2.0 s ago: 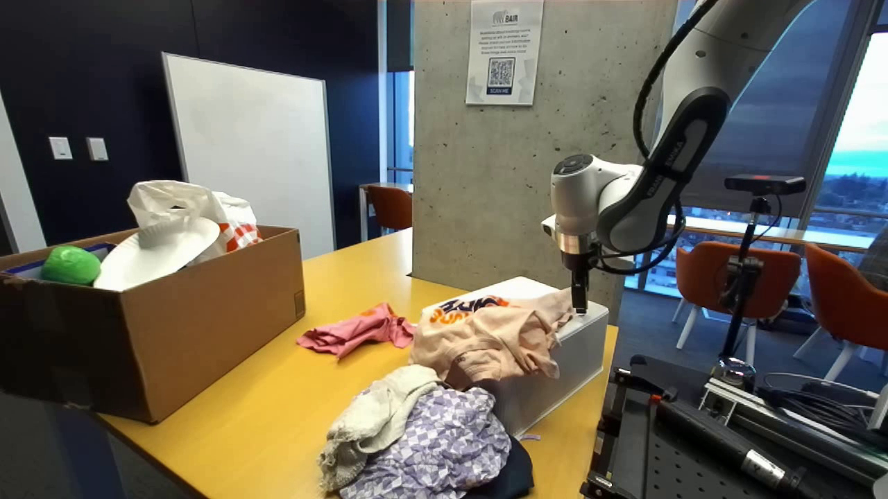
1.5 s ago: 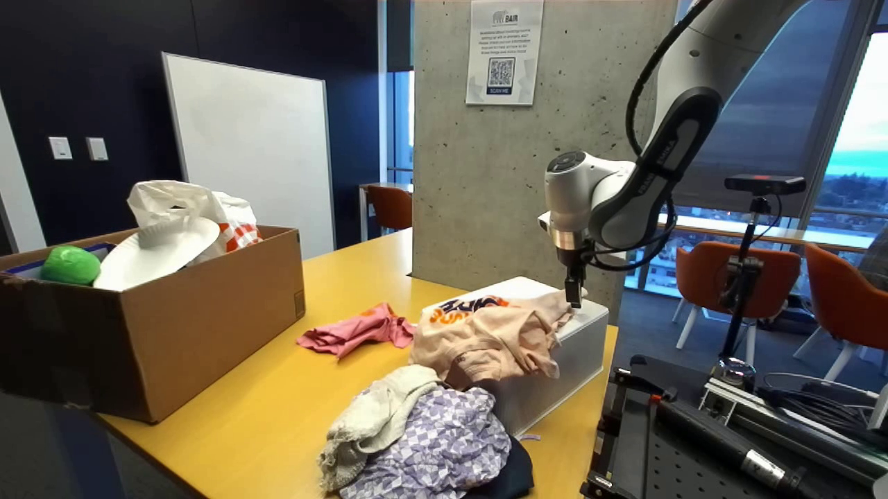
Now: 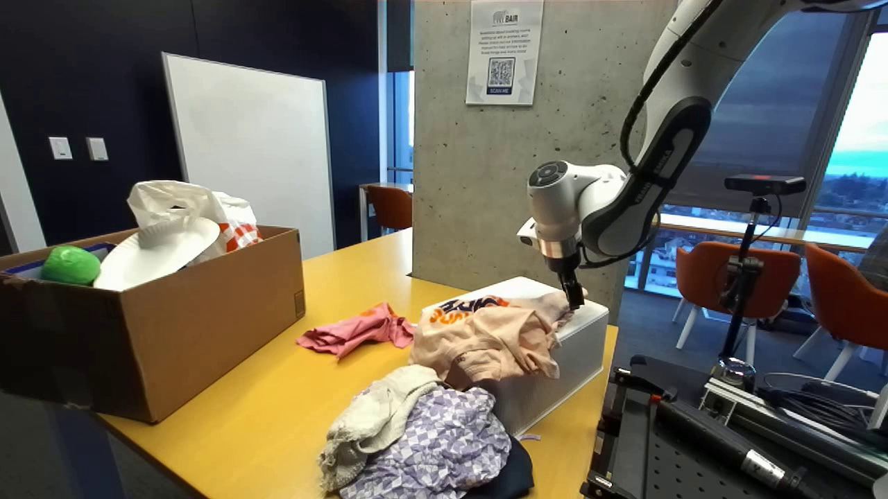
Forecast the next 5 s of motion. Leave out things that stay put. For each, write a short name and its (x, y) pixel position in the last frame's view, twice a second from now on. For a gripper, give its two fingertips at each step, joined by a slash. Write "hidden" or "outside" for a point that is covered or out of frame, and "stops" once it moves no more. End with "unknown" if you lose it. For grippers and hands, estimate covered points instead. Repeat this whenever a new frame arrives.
peach printed T-shirt: (488, 335) (488, 335) (488, 335) (489, 335) (494, 330) (499, 324) (503, 318) (506, 316) stops
gripper: (562, 280)/(573, 307) (562, 281)/(574, 304) (566, 291)/(570, 298) (568, 291)/(568, 291) (563, 263)/(563, 264) (551, 232)/(551, 233) (556, 212)/(556, 212) (556, 197)/(556, 198) (565, 209)/(565, 209) (604, 230)/(605, 230) (604, 268)/(607, 273)

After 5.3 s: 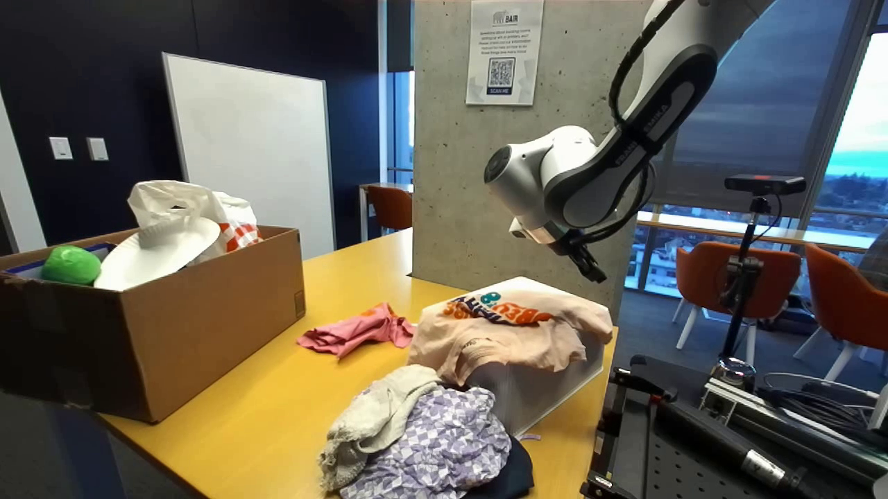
gripper: (593, 265)/(601, 278) (549, 252)/(553, 276) (525, 261)/(522, 283) (528, 264)/(524, 284) (525, 277)/(521, 296) (520, 287)/(518, 297) (518, 288)/(518, 290) (514, 271)/(514, 273) (529, 262)/(529, 264) (537, 263)/(536, 265) (531, 257)/(529, 267)

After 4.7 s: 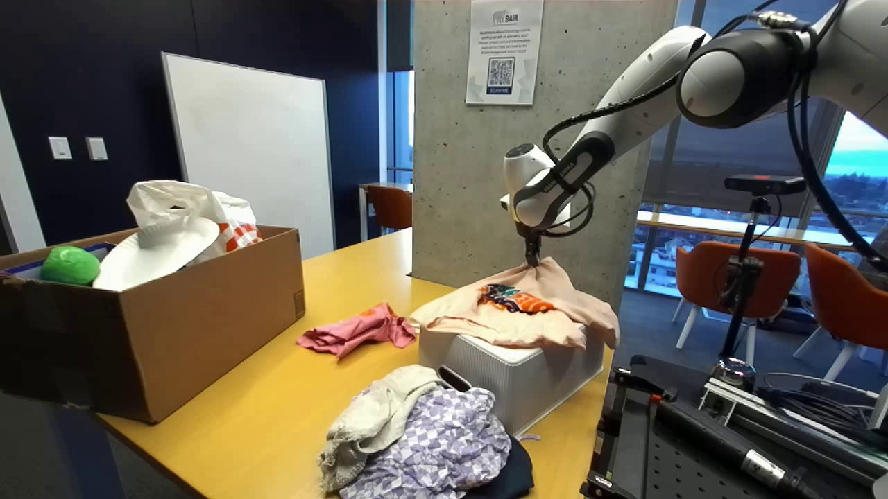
peach printed T-shirt: (516, 309) (516, 312) (516, 312) (516, 312) (516, 312) (516, 312) (516, 312) (516, 312) (509, 316) (503, 323) (499, 328)
gripper: (537, 263)/(536, 265) (525, 255)/(523, 269) (518, 250)/(516, 270) (523, 277)/(525, 300) (526, 305)/(530, 331) (522, 315)/(524, 341) (515, 329)/(515, 346) (512, 340)/(512, 342) (491, 339)/(491, 340) (471, 355)/(471, 356) (462, 367)/(462, 369)

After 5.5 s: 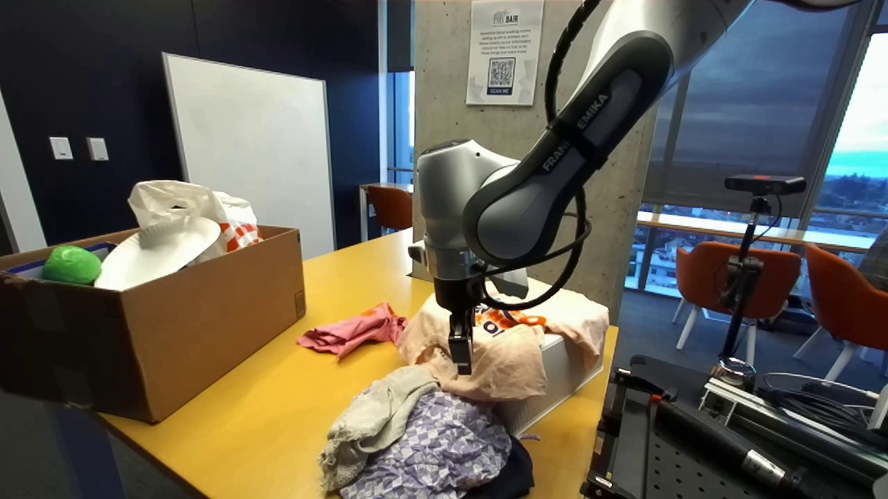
gripper: (466, 355)/(464, 372) (524, 316)/(523, 346) (565, 306)/(570, 335) (587, 300)/(591, 328) (589, 288)/(587, 313) (585, 295)/(580, 318) (587, 294)/(580, 316) (599, 291)/(591, 313) (618, 285)/(609, 306) (608, 277)/(598, 298) (577, 279)/(567, 301)

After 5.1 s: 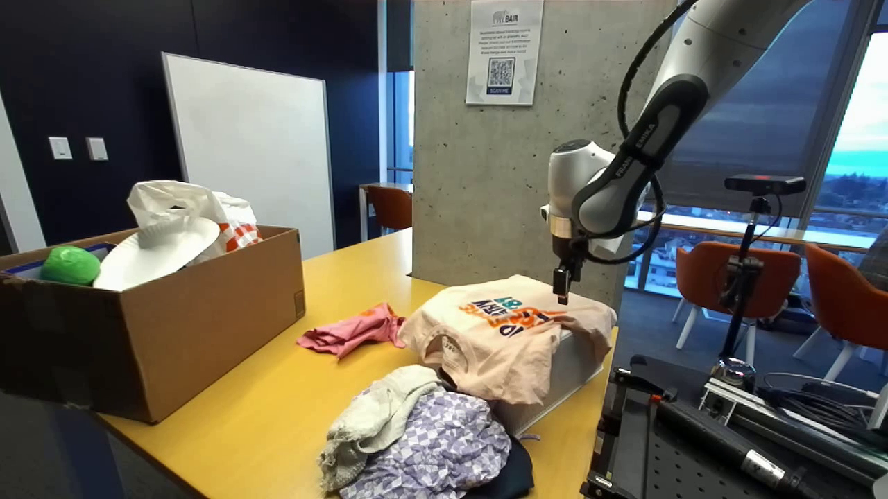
peach printed T-shirt: (502, 331) (509, 330) (515, 329) (521, 330) stops
gripper: (575, 281)/(564, 303) (568, 296)/(557, 318) (585, 292)/(572, 312) (591, 288)/(578, 308) (573, 279)/(561, 300) (571, 291)/(562, 313) (592, 294)/(583, 319) (605, 285)/(595, 309) (590, 296)/(581, 321) (590, 304)/(581, 329) (605, 306)/(596, 330)

